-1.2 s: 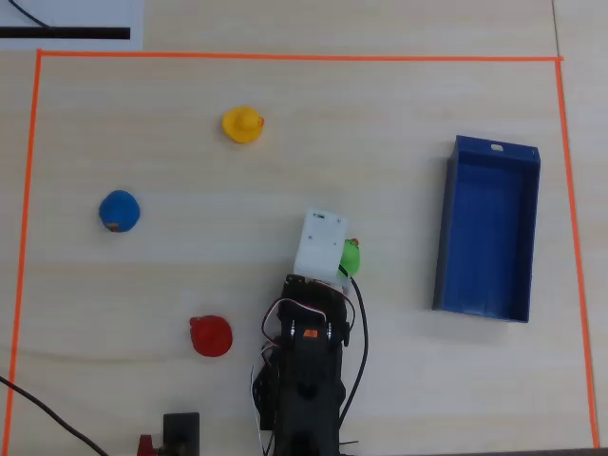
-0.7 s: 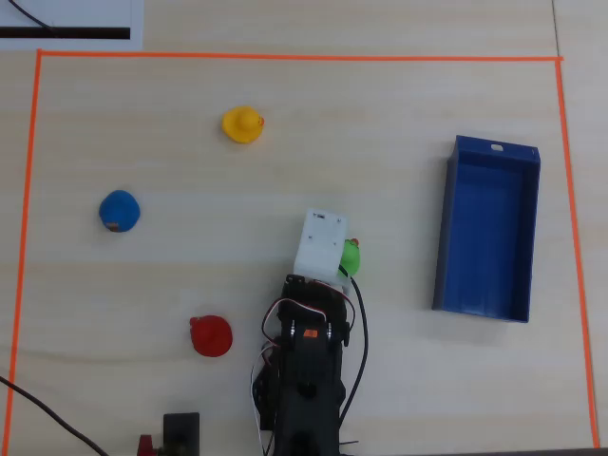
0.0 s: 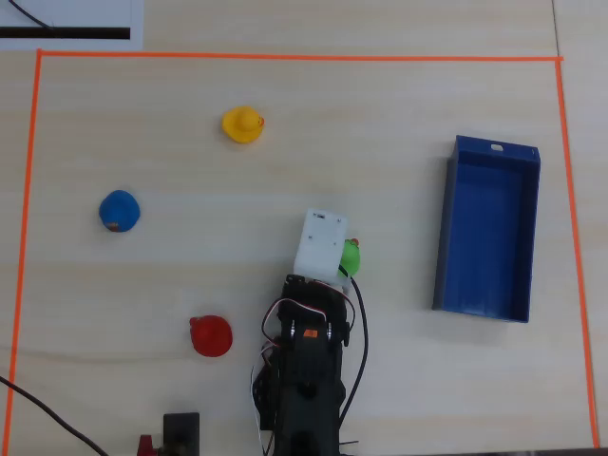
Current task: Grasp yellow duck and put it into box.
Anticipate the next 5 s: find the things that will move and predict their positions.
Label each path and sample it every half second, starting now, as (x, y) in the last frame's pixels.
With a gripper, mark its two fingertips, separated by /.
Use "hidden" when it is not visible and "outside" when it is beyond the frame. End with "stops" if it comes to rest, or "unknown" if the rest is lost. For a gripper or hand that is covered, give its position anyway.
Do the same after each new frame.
yellow rubber duck: (243, 124) (243, 124) (243, 124) (243, 124) (243, 124) (243, 124) (243, 124) (246, 119) (275, 99) (305, 79) (466, 113)
gripper: (311, 284)/(307, 282) (311, 283)/(305, 282) (311, 284)/(311, 284) (297, 221)/(261, 215) (272, 157)/(223, 138) (260, 138)/(214, 118) (262, 130)/(218, 111) (271, 124)/(232, 107) (261, 128)/(248, 122) (275, 125)/(270, 123) (521, 86)/(516, 81)

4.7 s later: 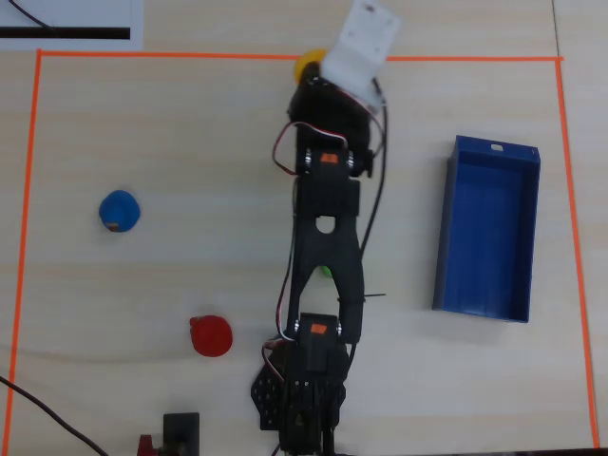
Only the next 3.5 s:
yellow rubber duck: (316, 71) (565, 142) (518, 215) (503, 217) (488, 219) stops
gripper: (337, 70)/(332, 66) (585, 154)/(581, 148) (535, 219)/(532, 214) (499, 224)/(485, 209) (501, 185)/(500, 184) (324, 216)/(324, 216) (297, 260)/(297, 260) (297, 272)/(297, 272)

